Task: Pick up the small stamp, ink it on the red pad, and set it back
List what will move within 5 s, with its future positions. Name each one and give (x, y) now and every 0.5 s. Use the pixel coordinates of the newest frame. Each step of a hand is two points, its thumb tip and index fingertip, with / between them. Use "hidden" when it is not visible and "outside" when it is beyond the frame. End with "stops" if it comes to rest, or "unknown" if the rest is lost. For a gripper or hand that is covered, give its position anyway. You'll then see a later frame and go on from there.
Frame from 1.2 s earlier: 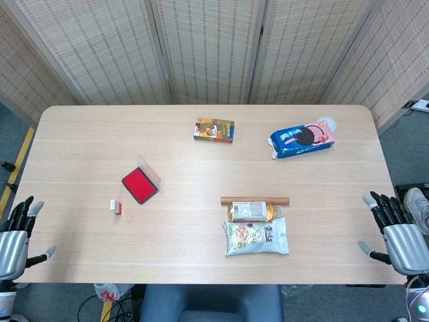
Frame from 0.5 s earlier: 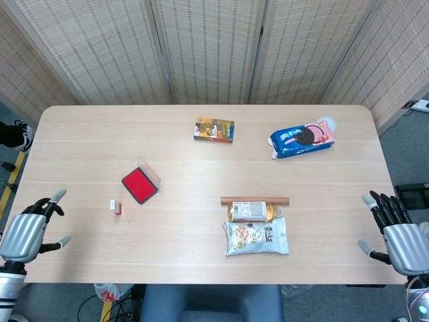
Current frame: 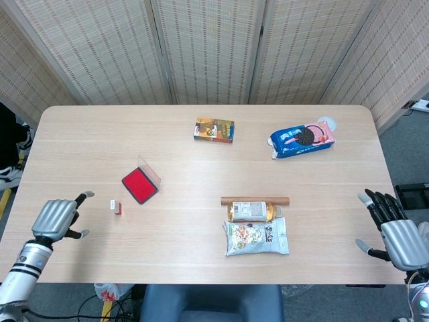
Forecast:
small white and red stamp: (116, 207) (116, 207) (116, 207) (116, 207) (116, 207) (116, 208) (116, 209) (116, 201) (121, 193) (131, 187) (136, 185)
left robot hand: (88, 231)/(93, 194) (110, 221)/(114, 191) (112, 220)/(118, 193) (109, 218)/(114, 195) (110, 217)/(113, 197) (112, 215)/(114, 199) (113, 214)/(114, 201) (113, 206)/(112, 194) (118, 199)/(117, 186) (129, 193)/(128, 179) (134, 191)/(134, 178)
right robot hand: (357, 240)/(359, 195) (359, 241)/(361, 195) (364, 241)/(368, 195) (366, 241)/(370, 194) (366, 240)/(371, 194) (366, 240)/(371, 193) (366, 240)/(371, 193) (365, 239)/(370, 192) (365, 238)/(370, 191) (369, 235)/(375, 188) (372, 234)/(379, 187)

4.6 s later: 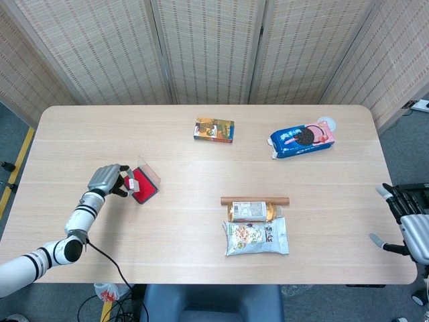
small white and red stamp: (134, 185) (137, 186) (138, 186) (138, 187) (141, 190) (133, 195) (122, 201) (124, 204) (124, 205) stops
left robot hand: (132, 191)/(131, 178) (134, 192)/(134, 178) (136, 192)/(136, 179) (136, 193)/(136, 180) (138, 196)/(139, 182) (129, 201)/(130, 188) (119, 207)/(119, 193) (120, 210)/(120, 196) (120, 212)/(122, 198) (121, 212)/(123, 199) (121, 217)/(125, 195)

